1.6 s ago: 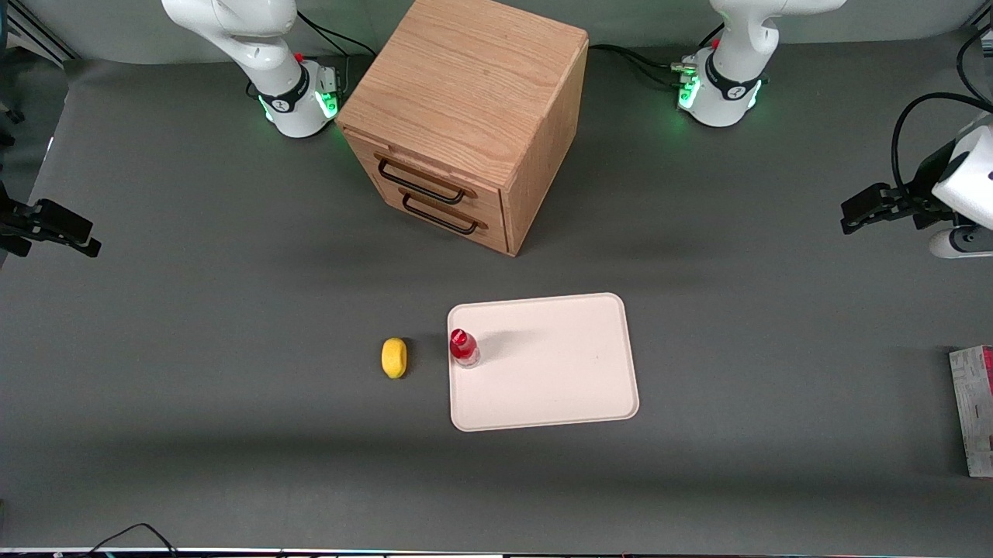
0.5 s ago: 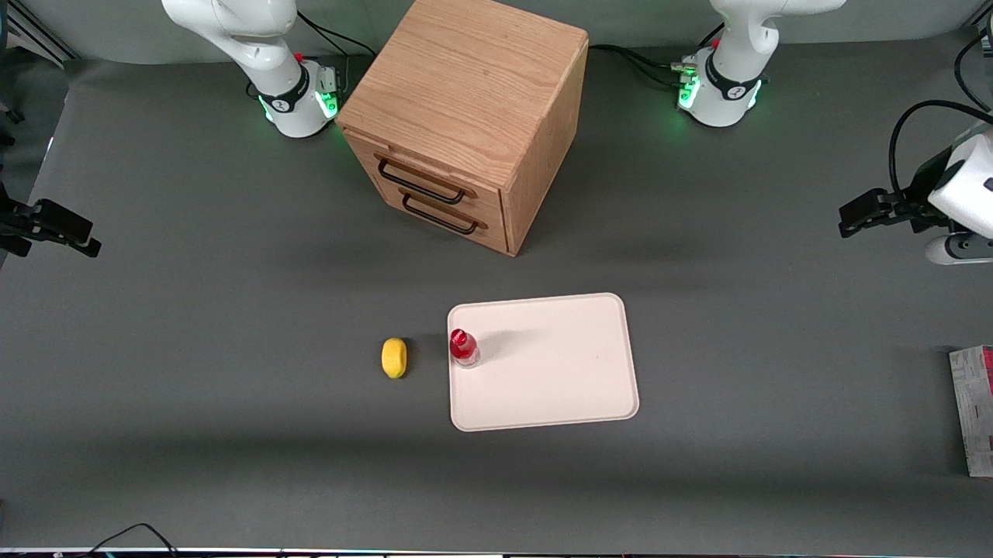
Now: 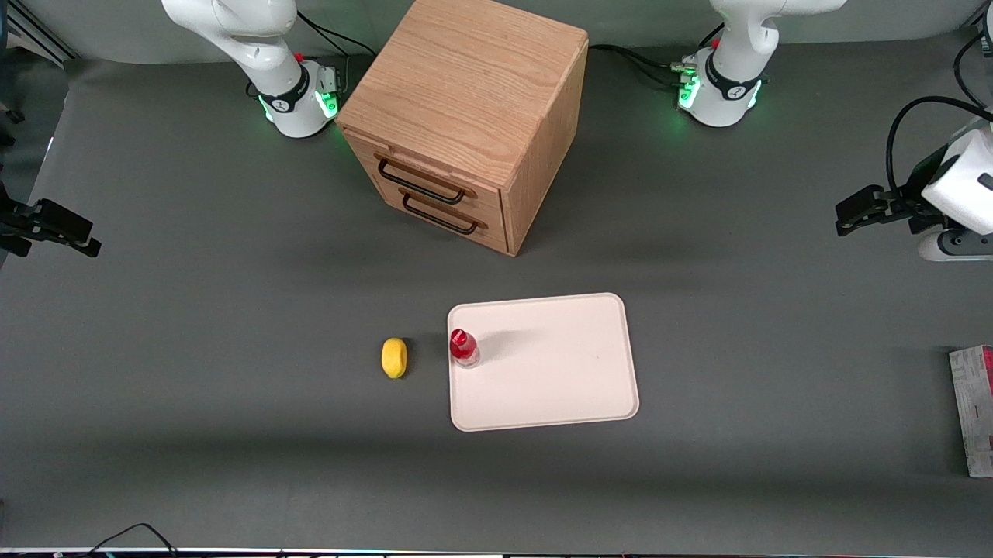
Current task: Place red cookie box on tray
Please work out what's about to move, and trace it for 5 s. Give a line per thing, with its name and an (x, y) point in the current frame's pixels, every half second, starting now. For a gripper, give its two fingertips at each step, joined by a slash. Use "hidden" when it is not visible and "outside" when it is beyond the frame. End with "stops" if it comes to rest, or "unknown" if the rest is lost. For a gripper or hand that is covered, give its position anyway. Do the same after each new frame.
red cookie box: (979, 411) (979, 411) (979, 411) (979, 411) (979, 411) (979, 411) (979, 411) (979, 411) (979, 409) (980, 397) (986, 363)
right gripper: (838, 231)/(836, 209) (899, 270)/(900, 249) (960, 310)/(964, 289) outside outside outside outside (967, 397)/(991, 392) (977, 401)/(991, 398) (974, 398)/(991, 395) outside

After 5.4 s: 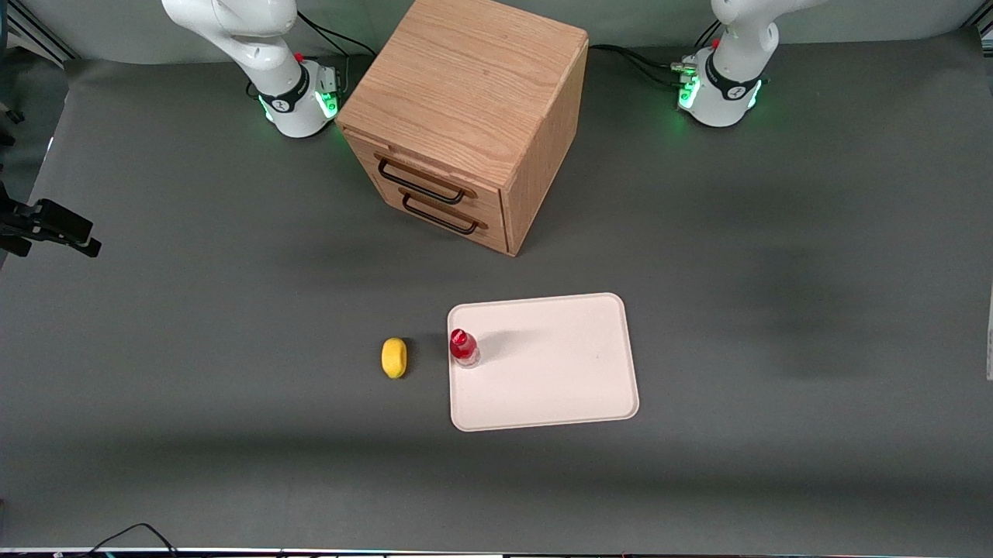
red cookie box: (991, 332) (939, 268) (727, 286) (610, 329) (606, 338) stops
right gripper: outside (937, 265)/(963, 261) (714, 277)/(740, 274) (599, 328)/(619, 326) (595, 337)/(615, 335) (592, 346)/(611, 344) (594, 341)/(613, 340) (586, 341)/(620, 339) (585, 341)/(625, 339) (701, 302)/(725, 293) (831, 260)/(835, 241)

